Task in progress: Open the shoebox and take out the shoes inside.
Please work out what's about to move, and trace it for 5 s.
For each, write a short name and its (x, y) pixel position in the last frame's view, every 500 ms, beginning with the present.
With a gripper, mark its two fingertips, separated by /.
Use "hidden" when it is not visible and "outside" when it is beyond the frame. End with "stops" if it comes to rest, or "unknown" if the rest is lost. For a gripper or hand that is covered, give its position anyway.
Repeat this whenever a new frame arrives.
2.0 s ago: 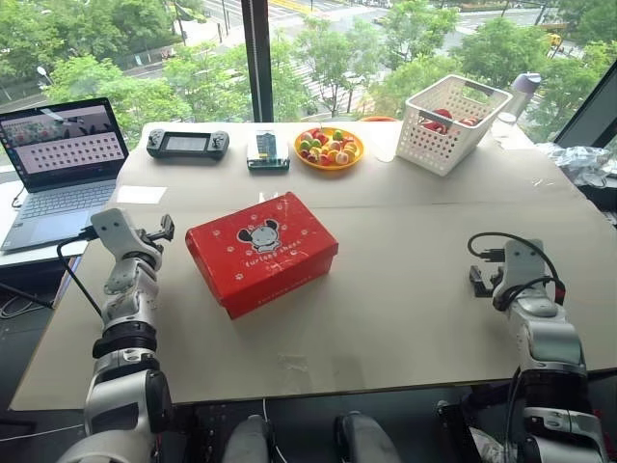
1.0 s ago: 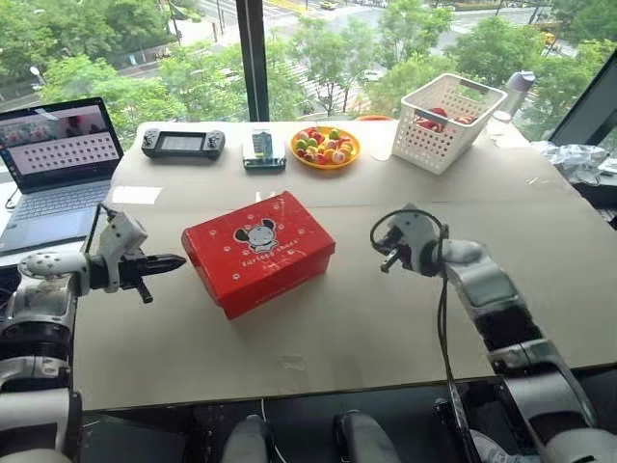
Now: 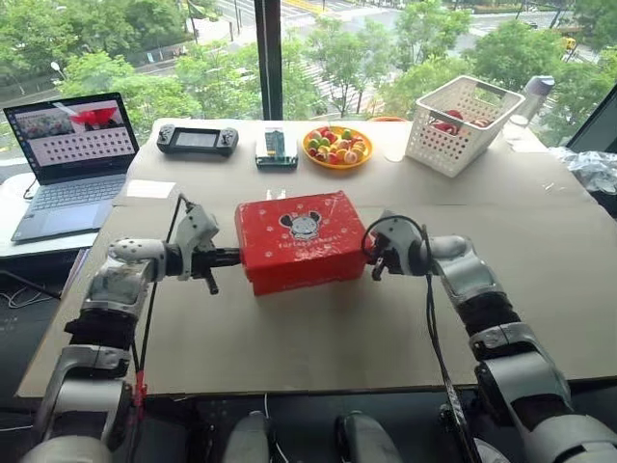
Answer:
red shoebox: (303, 242) (330, 241) (339, 242) (348, 242) (349, 242) (349, 241) (350, 241) (348, 238) stops
left gripper: (253, 254)/(253, 258) (266, 258)/(266, 262) (258, 267)/(258, 270) (250, 276)/(250, 279) (238, 283)/(238, 285) (232, 295)/(232, 298) (230, 307)/(230, 310) (234, 304)/(234, 307) (238, 301)/(238, 304) (241, 267)/(241, 270) (232, 232)/(232, 235)
right gripper: (362, 251)/(362, 255) (396, 267)/(396, 271) (411, 283)/(411, 286) (426, 299)/(426, 302) (405, 286)/(405, 289) (393, 275)/(393, 278) (384, 260)/(384, 263) (374, 223)/(374, 225) (364, 185)/(364, 188) (343, 180)/(343, 183) (325, 229)/(327, 240)

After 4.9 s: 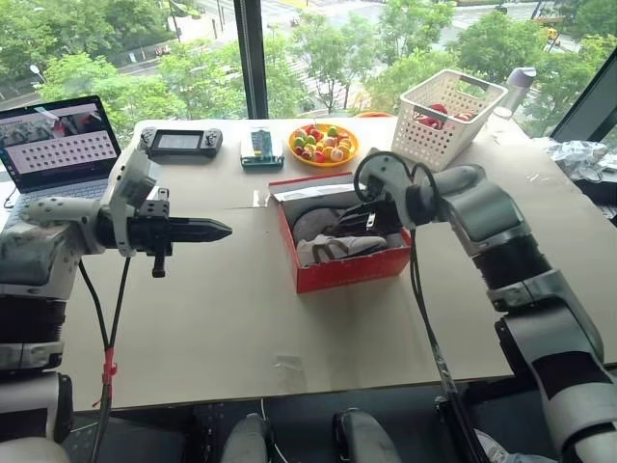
red shoebox: (345, 234) (345, 234) (337, 234) (337, 234) (341, 234) (341, 234) (326, 233) (311, 233) (338, 233) (346, 226) (340, 226)
white sneaker: (342, 252) (342, 252) (336, 250) (334, 235) (408, 170) (481, 170) (473, 230) (442, 224) (446, 232) (446, 232) (439, 232)
white sneaker: (336, 226) (336, 226) (331, 226) (331, 226) (334, 226) (334, 226) (319, 225) (306, 225) (332, 225) (338, 219) (335, 220)
left gripper: (231, 230)/(231, 232) (236, 242)/(236, 245) (242, 233)/(242, 236) (243, 232)/(243, 235) (245, 234)/(245, 237) (249, 235)/(249, 238) (253, 235)/(253, 238) (254, 232)/(254, 235) (253, 231)/(253, 234) (251, 234)/(251, 237) (247, 231)/(247, 234)
right gripper: (325, 228)/(327, 234) (328, 235)/(329, 264) (316, 243)/(317, 262) (316, 227)/(317, 250) (402, 155)/(401, 183) (474, 156)/(479, 175) (462, 224)/(482, 221) (427, 205)/(424, 233) (316, 210)/(309, 235) (337, 216)/(334, 231) (335, 218)/(334, 229)

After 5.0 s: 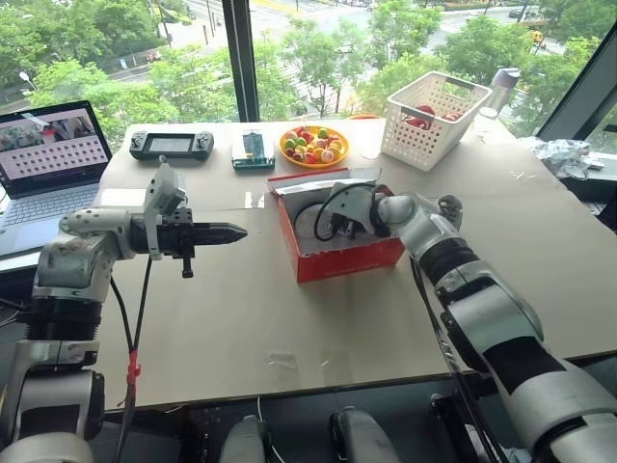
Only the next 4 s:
red shoebox: (340, 226) (343, 226) (349, 226) (349, 226) (340, 226) (340, 226) (340, 226) (351, 226) (354, 227)
white sneaker: (439, 232) (440, 232) (447, 233) (448, 232) (440, 229) (440, 229) (440, 229) (450, 232) (452, 233)
white sneaker: (335, 220) (338, 201) (413, 128) (521, 167) (498, 220) (500, 227) (493, 236) (499, 242) (502, 246)
left gripper: (247, 231)/(247, 234) (247, 233)/(247, 236) (248, 235)/(248, 238) (255, 240)/(255, 243) (256, 243)/(256, 246) (258, 244)/(258, 247) (259, 245)/(259, 248) (235, 239)/(236, 242) (173, 252)/(176, 253)
right gripper: (335, 218)/(334, 229) (338, 199)/(337, 208) (419, 131)/(419, 138) (524, 170)/(522, 178) (499, 220)/(496, 229) (506, 211)/(498, 231) (515, 172)/(513, 181) (463, 253)/(463, 256) (450, 286)/(452, 285)

